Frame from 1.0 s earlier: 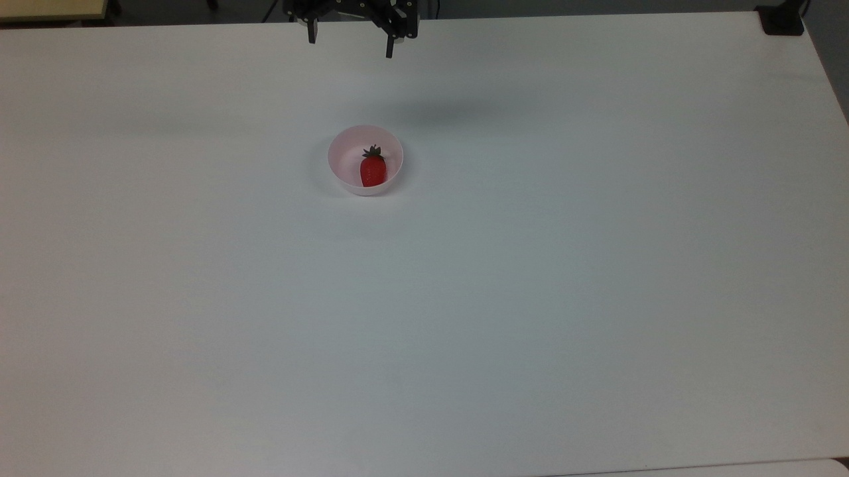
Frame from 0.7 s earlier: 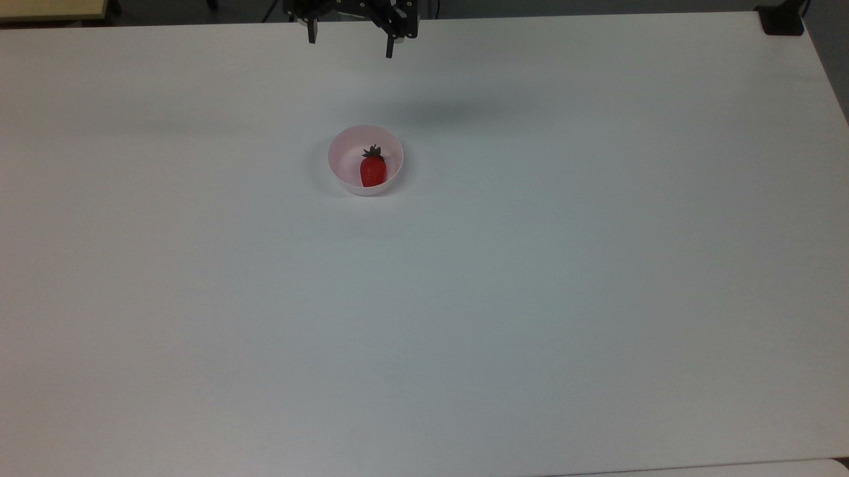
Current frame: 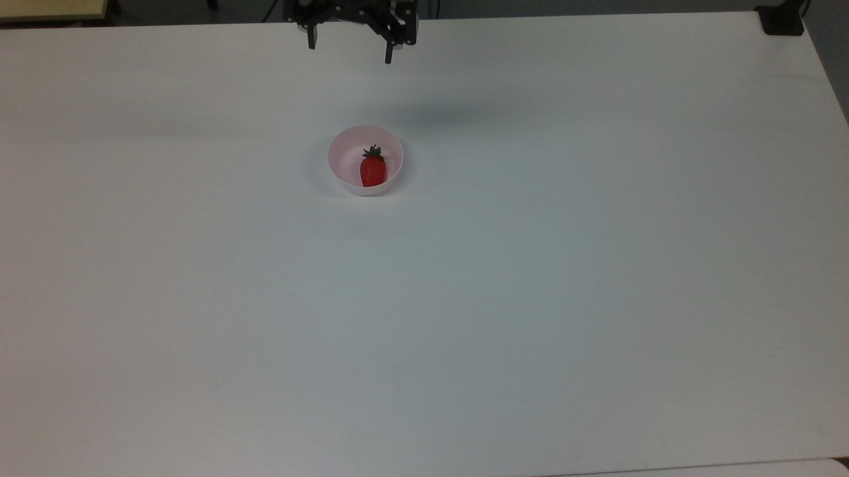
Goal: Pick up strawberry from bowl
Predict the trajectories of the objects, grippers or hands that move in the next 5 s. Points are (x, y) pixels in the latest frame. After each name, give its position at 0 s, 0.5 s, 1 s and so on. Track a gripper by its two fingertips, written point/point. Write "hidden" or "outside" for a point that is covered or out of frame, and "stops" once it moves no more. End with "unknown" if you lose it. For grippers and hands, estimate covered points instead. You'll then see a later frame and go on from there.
red strawberry: (373, 167) (373, 167) (373, 167) (373, 167) (369, 168) (358, 167) (358, 167) (360, 167) (344, 144) (262, 171) (214, 200)
gripper: (316, 47)/(384, 59) (314, 95)/(371, 106) (341, 136)/(382, 153) (348, 159)/(382, 173) (355, 170)/(381, 181) (351, 166)/(388, 182) (351, 167)/(387, 183) (357, 172)/(383, 183) (345, 138)/(371, 146) (250, 174)/(277, 180) (207, 201)/(239, 210)

